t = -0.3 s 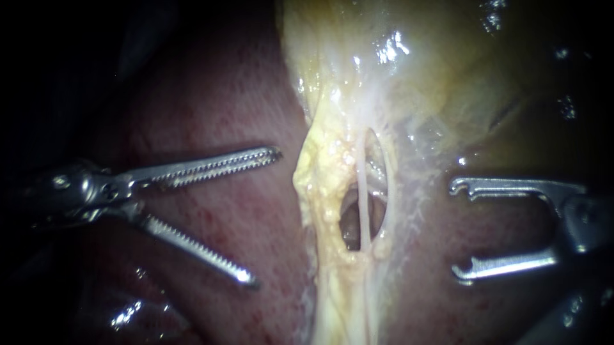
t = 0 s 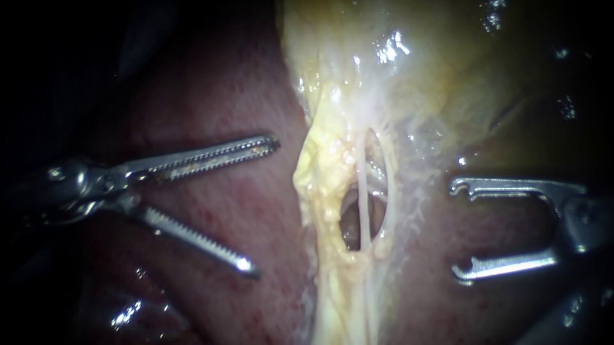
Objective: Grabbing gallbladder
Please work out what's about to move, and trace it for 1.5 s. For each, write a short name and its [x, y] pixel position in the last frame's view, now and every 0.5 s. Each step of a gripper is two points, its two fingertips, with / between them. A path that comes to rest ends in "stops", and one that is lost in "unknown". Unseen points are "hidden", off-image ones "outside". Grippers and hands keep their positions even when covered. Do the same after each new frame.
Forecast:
left gripper: [277, 143]/[258, 274] [291, 132]/[287, 238] [305, 137]/[305, 206] [319, 143]/[324, 174]

